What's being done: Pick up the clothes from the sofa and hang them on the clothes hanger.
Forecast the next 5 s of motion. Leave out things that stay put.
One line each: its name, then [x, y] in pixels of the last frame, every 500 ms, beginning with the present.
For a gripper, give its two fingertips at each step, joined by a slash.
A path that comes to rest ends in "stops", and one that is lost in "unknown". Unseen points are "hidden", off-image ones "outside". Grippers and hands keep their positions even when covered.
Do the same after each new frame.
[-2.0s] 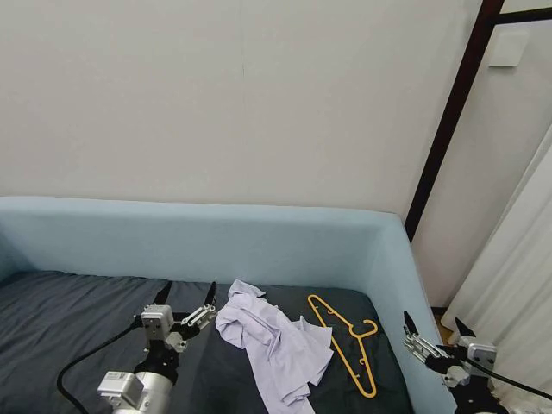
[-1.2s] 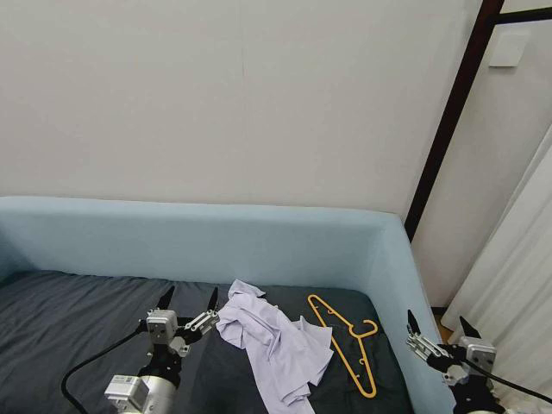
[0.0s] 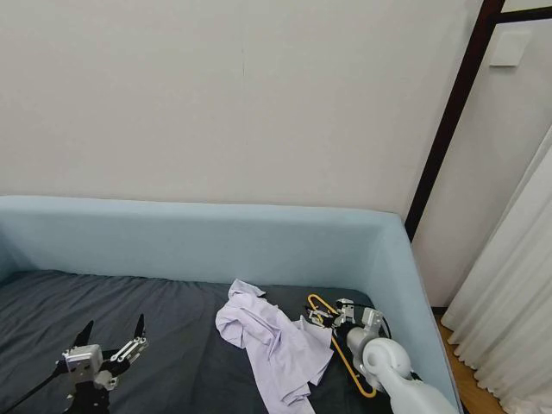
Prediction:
lavender shirt: [274, 342] [274, 342] [274, 342] [277, 340] [284, 325] [298, 298] [305, 229] [299, 269] [292, 340] stops
robot's left gripper: [91, 325]/[138, 317] [75, 328]/[124, 319] [78, 327]/[126, 318] [82, 327]/[129, 318] [91, 325]/[137, 317] [93, 320]/[139, 311] [95, 317]/[141, 308] [101, 318]/[146, 309] [108, 321]/[152, 313] [103, 321]/[148, 313] [102, 323]/[147, 314]
robot's right gripper: [330, 313]/[307, 307] [309, 324]/[288, 328] [305, 330]/[292, 334] [301, 325]/[300, 325] [297, 258]/[297, 258] [300, 176]/[300, 176] [326, 100]/[326, 100] [290, 184]/[290, 184] [300, 362]/[298, 364] [296, 368]/[289, 388] [359, 308]/[335, 309]

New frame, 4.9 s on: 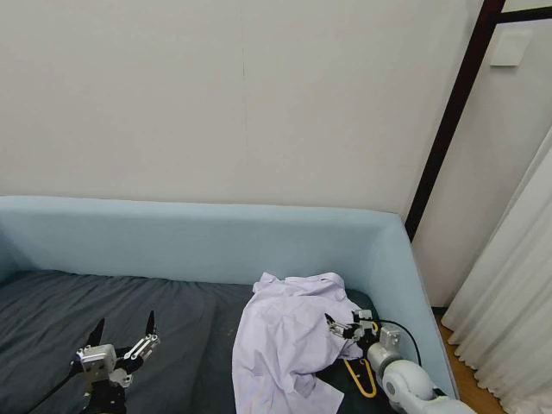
lavender shirt: [292, 340] [292, 340] [292, 340] [292, 339] [292, 337] [293, 338] [296, 346] [298, 353] [298, 360] [295, 363] [294, 364]
robot's left gripper: [104, 322]/[149, 314] [95, 324]/[142, 315] [97, 325]/[143, 316] [97, 325]/[143, 316] [97, 325]/[143, 316] [98, 322]/[144, 312] [99, 317]/[145, 308] [101, 317]/[147, 307] [83, 328]/[131, 316] [84, 331]/[130, 319] [87, 326]/[133, 315]
robot's right gripper: [351, 313]/[327, 314] [370, 313]/[345, 314] [372, 320]/[354, 320] [365, 322]/[358, 322] [362, 316]/[362, 316] [340, 242]/[340, 242] [359, 147]/[358, 147] [335, 100]/[335, 100] [240, 305]/[240, 305] [234, 354]/[225, 359] [233, 319]/[211, 333]

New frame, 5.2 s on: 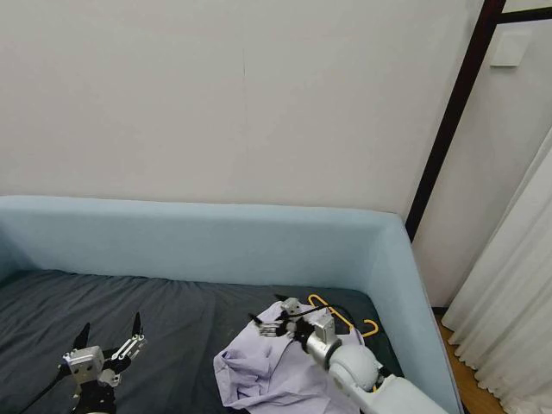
lavender shirt: [294, 364] [294, 364] [294, 364] [298, 356] [302, 347] [306, 339] [339, 277] [336, 288] [308, 349] [301, 361] [299, 361]
robot's left gripper: [89, 326]/[135, 315] [90, 326]/[136, 316] [88, 329]/[134, 318] [89, 329]/[136, 317] [93, 328]/[138, 316] [106, 319]/[149, 310] [116, 312]/[158, 303] [120, 312]/[162, 303] [85, 326]/[132, 315] [86, 332]/[133, 319] [97, 331]/[142, 319]
robot's right gripper: [270, 298]/[246, 314] [309, 313]/[293, 336] [309, 319]/[296, 341] [300, 323]/[294, 332] [291, 315]/[291, 315] [308, 227]/[308, 227] [374, 136]/[374, 136] [358, 159]/[358, 159] [286, 304]/[286, 304] [245, 324]/[241, 330] [272, 314]/[265, 337]

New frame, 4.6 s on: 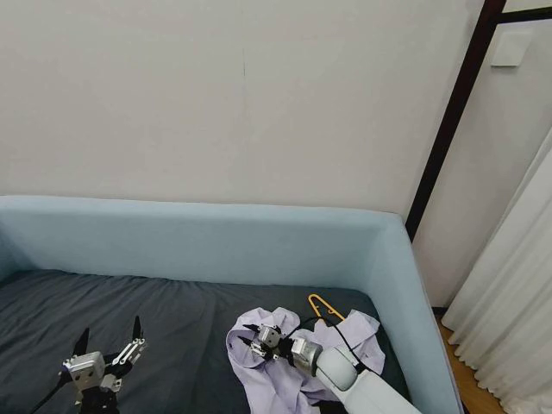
lavender shirt: [300, 361] [299, 361] [298, 361] [298, 360] [298, 357] [298, 354] [312, 297] [327, 240] [331, 237] [332, 248] [333, 253]
robot's left gripper: [88, 332]/[134, 319] [98, 331]/[143, 319] [89, 337]/[135, 325] [88, 338]/[134, 325] [88, 338]/[134, 325] [99, 332]/[143, 320] [129, 297]/[169, 291] [143, 264]/[183, 265] [208, 256]/[241, 267] [285, 283]/[318, 295] [321, 273]/[352, 283]
robot's right gripper: [246, 326]/[241, 335] [276, 311]/[267, 337] [276, 305]/[265, 332] [274, 311]/[267, 326] [269, 319]/[268, 320] [272, 281]/[272, 281] [305, 203]/[305, 203] [364, 82]/[363, 83] [361, 102]/[361, 102] [360, 121]/[360, 121] [364, 128]/[364, 128]

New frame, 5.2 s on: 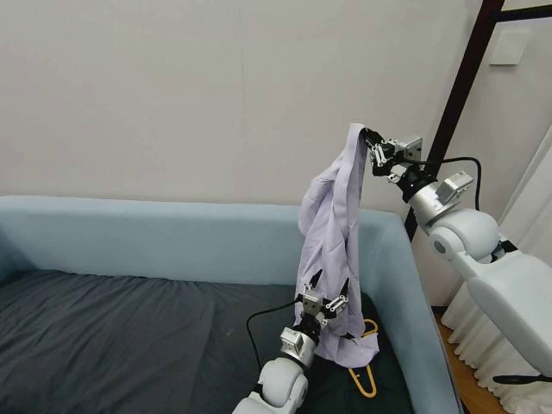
lavender shirt: [334, 254] [334, 254] [339, 256] [317, 235] [296, 283] [278, 323] [262, 327] [267, 328] stops
robot's left gripper: [321, 272]/[345, 279] [328, 270]/[335, 272] [310, 256]/[310, 256] [254, 161]/[254, 161] [244, 203]/[245, 204] [253, 255]/[259, 260] [208, 280]/[229, 293] [238, 308]/[261, 341] [260, 337]/[280, 368] [245, 356]/[263, 383] [253, 372]/[270, 393]
robot's right gripper: [363, 129]/[363, 129] [365, 131]/[365, 131] [384, 130]/[384, 131] [416, 87]/[416, 87] [356, 124]/[356, 124] [304, 188]/[304, 188] [301, 182]/[301, 182] [314, 185]/[314, 185] [317, 184]/[317, 184] stops

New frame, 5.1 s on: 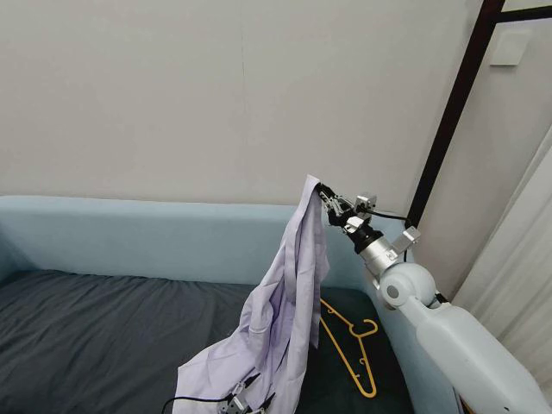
lavender shirt: [272, 328] [282, 327] [292, 326] [292, 329] [289, 334] [286, 338] stops
robot's left gripper: [259, 376]/[272, 393] [259, 384]/[261, 386] [263, 346]/[263, 346] [212, 289]/[212, 289] [214, 344]/[216, 345] [194, 351]/[209, 368] [226, 314]/[252, 336] [266, 310]/[291, 326] [277, 309]/[298, 316] [278, 311]/[289, 314] [278, 312]/[284, 313]
robot's right gripper: [317, 183]/[317, 183] [317, 183]/[317, 184] [338, 190]/[338, 190] [350, 196]/[350, 196] [338, 196]/[338, 196] [339, 194]/[339, 194] [332, 197]/[332, 197] stops

